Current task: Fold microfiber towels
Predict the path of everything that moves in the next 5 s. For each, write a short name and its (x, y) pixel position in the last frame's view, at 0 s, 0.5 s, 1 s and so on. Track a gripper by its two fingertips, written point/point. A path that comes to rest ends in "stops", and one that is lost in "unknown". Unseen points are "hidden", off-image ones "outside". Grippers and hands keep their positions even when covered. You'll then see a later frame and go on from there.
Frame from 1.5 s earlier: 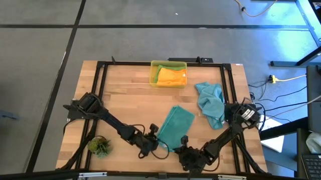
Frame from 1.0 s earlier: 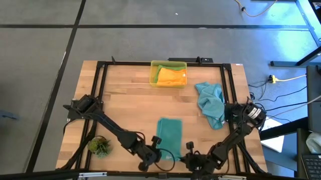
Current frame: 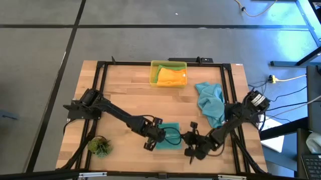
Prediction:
teal microfiber towel: (167, 136) (167, 134) (166, 132) (166, 130) (166, 130) (166, 130) (166, 130) (166, 130) (166, 130) (166, 130) (167, 128)
robot's left gripper: (159, 137)/(159, 137) (157, 130)/(157, 130) (158, 126)/(157, 128) (159, 116)/(159, 121) (158, 133)/(158, 138) (158, 137)/(157, 141) (157, 132)/(156, 138) (156, 139)/(154, 145) (160, 138)/(158, 145) (157, 133)/(156, 139) (156, 134)/(156, 135)
robot's right gripper: (180, 136)/(180, 136) (177, 130)/(177, 130) (176, 126)/(176, 124) (180, 123)/(182, 118) (183, 125)/(184, 120) (179, 123)/(181, 118) (179, 125)/(180, 120) stops

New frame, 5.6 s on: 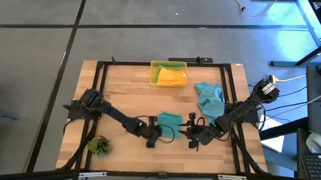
teal microfiber towel: (170, 125) (172, 126) (171, 132) (171, 132) (171, 132) (171, 132) (171, 132) (171, 132) (171, 132) (171, 131) (171, 119)
robot's right gripper: (178, 131)/(178, 126) (179, 137)/(178, 130) (177, 137)/(176, 125) (183, 142)/(183, 130) (182, 144)/(182, 132) (174, 150)/(173, 138) (174, 153)/(174, 143) (177, 147)/(178, 138) (178, 146)/(179, 138) (178, 143)/(178, 142) (176, 136)/(176, 135)

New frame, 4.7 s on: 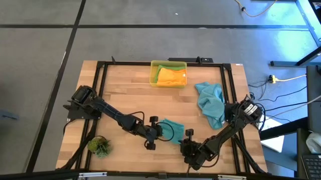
teal microfiber towel: (171, 130) (171, 111) (171, 91) (170, 72) (169, 64) (169, 64) (168, 69) (167, 73) stops
robot's left gripper: (163, 135)/(163, 135) (162, 120)/(162, 120) (160, 88)/(160, 88) (160, 65)/(160, 65) (159, 56)/(159, 56) (160, 56)/(160, 56) (159, 73)/(159, 73) (156, 79)/(156, 82) (160, 77)/(160, 81) (168, 101)/(168, 105) (160, 113)/(160, 116)
robot's right gripper: (178, 142)/(178, 142) (174, 124)/(174, 123) (177, 93)/(177, 93) (180, 69)/(180, 69) (180, 59)/(180, 59) (180, 57)/(180, 57) (178, 72)/(178, 72) (178, 84)/(178, 80) (183, 79)/(183, 74) (191, 102)/(190, 96) (197, 105)/(199, 100)

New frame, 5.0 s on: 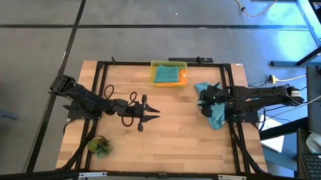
light blue microfiber towel: (211, 100) (211, 100) (211, 100) (211, 100) (211, 100) (211, 100) (210, 100) (210, 100) (186, 106) (171, 108) (168, 104)
teal towel with white tag: (214, 111) (214, 111) (214, 111) (214, 111) (214, 111) (214, 111) (213, 111) (213, 111) (199, 120) (192, 124) (192, 123)
robot's left gripper: (160, 113)/(160, 116) (160, 112)/(160, 115) (160, 112)/(160, 116) (160, 113)/(160, 117) (160, 113)/(160, 117) (160, 113)/(160, 117) (160, 114)/(159, 117) (159, 116)/(159, 120) (157, 125)/(156, 128) (157, 122)/(156, 127) (157, 121)/(157, 128)
robot's right gripper: (197, 105)/(199, 100) (195, 106)/(196, 101) (198, 110)/(200, 105) (204, 112)/(207, 107) (204, 116)/(207, 111) (203, 117)/(205, 112) (205, 116)/(206, 111) (204, 112)/(204, 112) (181, 109)/(181, 109) (171, 105)/(171, 105) (167, 98)/(167, 98)

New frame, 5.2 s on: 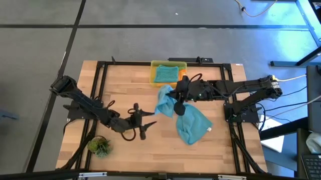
light blue microfiber towel: (167, 102) (167, 102) (167, 102) (167, 103) (172, 104) (173, 110) stops
robot's left gripper: (156, 114)/(157, 122) (150, 110)/(153, 117) (151, 115)/(153, 122) (154, 112)/(157, 118) (152, 114)/(152, 114) (148, 111)/(148, 111) (159, 128)/(159, 128) (170, 121)/(171, 124) (165, 117)/(165, 121) (167, 117)/(167, 121) (169, 117)/(169, 119)
robot's right gripper: (166, 95)/(166, 95) (166, 95)/(167, 95) (166, 95)/(167, 95) (167, 95)/(167, 95) (172, 99)/(172, 99) (178, 104)/(180, 98) (180, 109)/(181, 104) (183, 110)/(184, 105) stops

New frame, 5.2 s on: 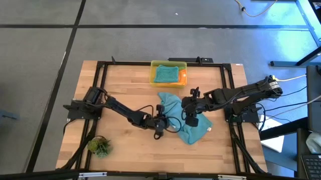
light blue microfiber towel: (173, 110) (168, 110) (164, 112) (161, 113) (157, 116) (156, 117) (155, 118) (155, 119) (156, 115) stops
robot's left gripper: (169, 118)/(169, 118) (161, 119)/(161, 119) (149, 123)/(149, 123) (148, 123)/(148, 123) (141, 127)/(141, 127) (140, 128)/(140, 128) (139, 126)/(139, 126) (140, 119)/(140, 119) (144, 109)/(144, 109) (144, 106)/(144, 106) (146, 104)/(146, 104)
robot's right gripper: (183, 112)/(184, 106) (181, 113)/(182, 108) (174, 124)/(174, 119) (165, 130)/(164, 125) (167, 123)/(167, 117) (165, 114)/(166, 105) (163, 110)/(162, 101) (158, 107)/(157, 103) (153, 112)/(154, 105) (153, 123)/(154, 115) (152, 119)/(153, 112)

